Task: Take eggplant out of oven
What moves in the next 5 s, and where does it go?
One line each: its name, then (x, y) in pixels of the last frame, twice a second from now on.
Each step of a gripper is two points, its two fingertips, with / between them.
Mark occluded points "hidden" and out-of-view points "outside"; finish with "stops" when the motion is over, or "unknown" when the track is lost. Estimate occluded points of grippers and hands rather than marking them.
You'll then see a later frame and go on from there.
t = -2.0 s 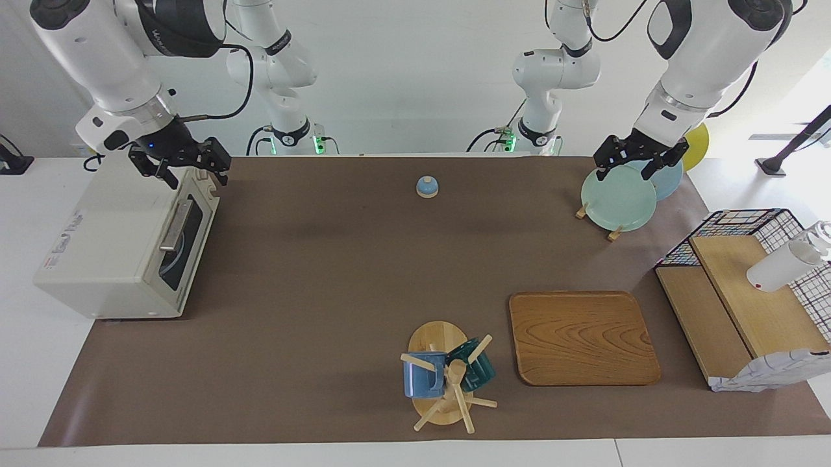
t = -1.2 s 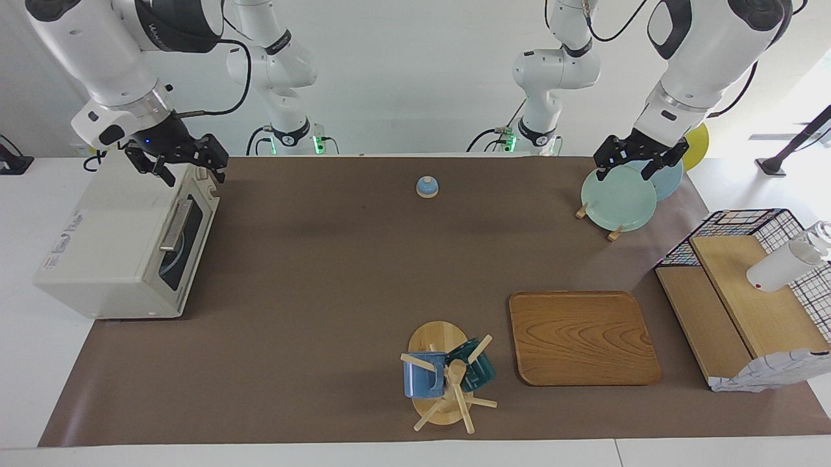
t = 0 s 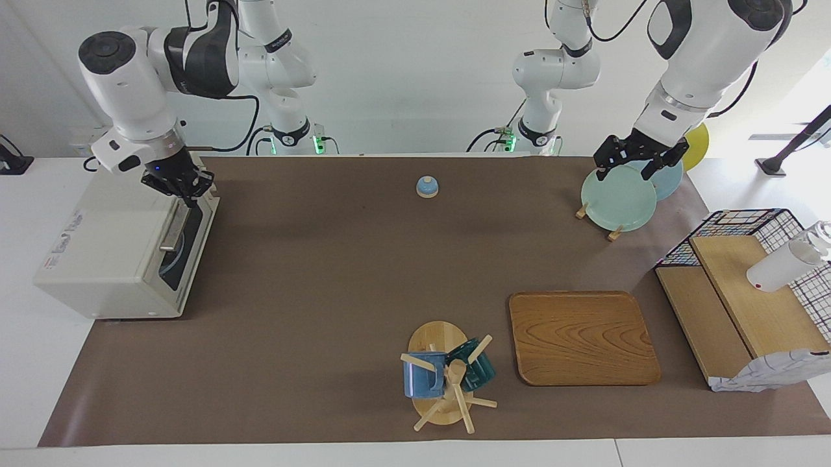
toaster oven door: (182, 252) (182, 252) (184, 251) (188, 251) (195, 252) (207, 254) (216, 257) (224, 261) stops
robot's right gripper: (186, 207)/(186, 207) (179, 215)/(179, 215) (176, 218)/(177, 218) (193, 221)/(194, 221) (209, 225)/(210, 225) (233, 241)/(233, 241) (252, 260)/(253, 260) (261, 270)/(261, 270) (262, 274)/(262, 274) (266, 265)/(266, 265) (243, 246)/(257, 246)

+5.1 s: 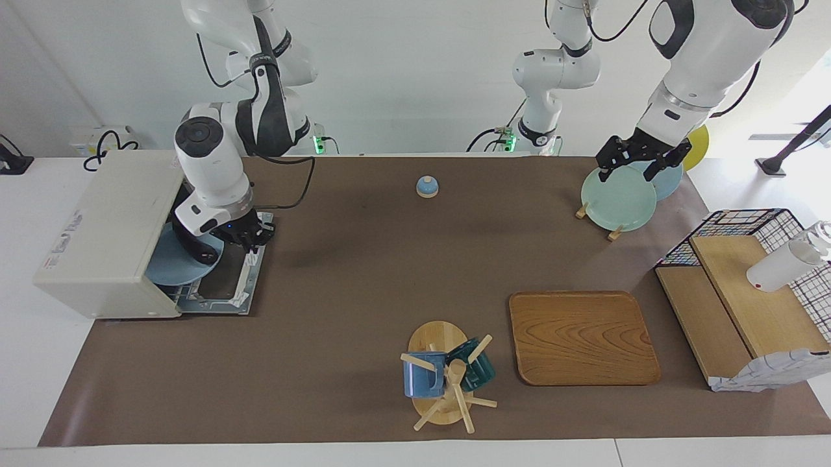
light blue plate: (182, 254) (182, 254) (182, 254) (182, 254) (182, 254) (181, 254) (184, 250) (240, 239) (314, 229) (400, 239) (421, 242)
dark purple eggplant: (192, 241) (192, 241) (192, 241) (192, 241) (192, 241) (191, 242) (194, 240) (234, 241) (307, 232) (396, 237) (426, 236)
robot's right gripper: (240, 244)/(258, 245) (232, 244)/(256, 245) (216, 242)/(235, 243) (219, 242)/(236, 242) (215, 242)/(232, 241) (214, 243)/(224, 243) (223, 241)/(225, 241) (277, 231)/(279, 231) (356, 225)/(358, 225) (441, 241)/(442, 241) (452, 246)/(454, 247)

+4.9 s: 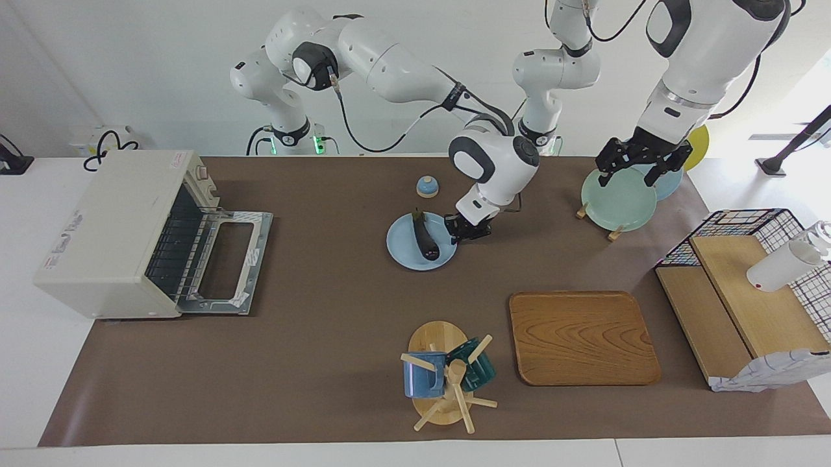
toaster oven door: (227, 262) (227, 262) (227, 262) (227, 262) (227, 262) (227, 262) (225, 261) (214, 256) (191, 250) (187, 250) (183, 252)
dark purple eggplant: (425, 235) (429, 240) (430, 240) (430, 240) (430, 240) (430, 240) (428, 241) (427, 244) (456, 250) (562, 288) (588, 337)
robot's left gripper: (605, 184)/(648, 182) (605, 184)/(647, 183) (585, 190)/(626, 188) (512, 202)/(550, 199) (431, 228)/(466, 223) (405, 239)/(436, 233) (406, 249)/(432, 243) (413, 250)/(426, 247) (433, 248)/(446, 246) (545, 283)/(560, 282) (577, 331)/(591, 330)
robot's right gripper: (454, 244)/(454, 244) (449, 237)/(469, 242) (393, 241)/(397, 242) (311, 254)/(312, 254) (282, 264)/(282, 264) (268, 266)/(269, 266) (262, 267)/(263, 267) (249, 254)/(250, 254) (205, 233)/(206, 233) (195, 229)/(195, 229) (183, 221)/(183, 221)

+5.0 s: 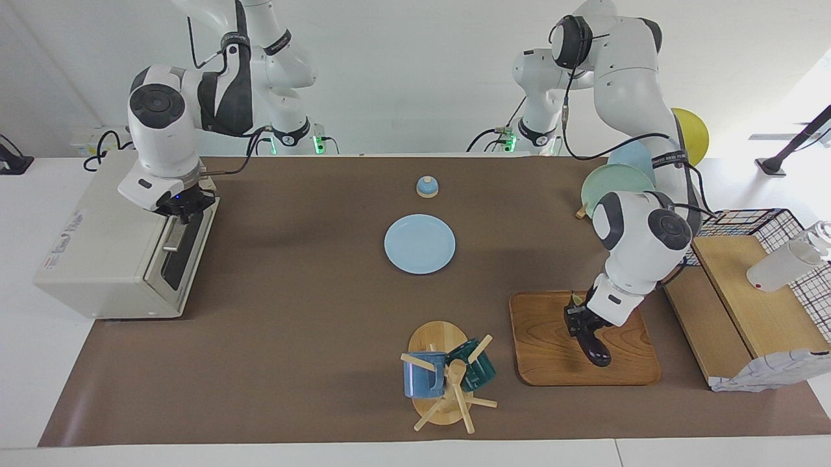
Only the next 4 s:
robot's left gripper: (577, 331)/(591, 330) (569, 339)/(584, 338) (567, 337)/(581, 336) (559, 333)/(592, 332) (572, 309)/(611, 308) (600, 232)/(643, 232) (604, 182)/(648, 179) (593, 184)/(635, 179) (599, 174)/(640, 170)
robot's right gripper: (183, 221)/(183, 221) (193, 204)/(195, 204) (179, 192)/(208, 189) (177, 194)/(225, 192) (169, 194)/(217, 192) stops

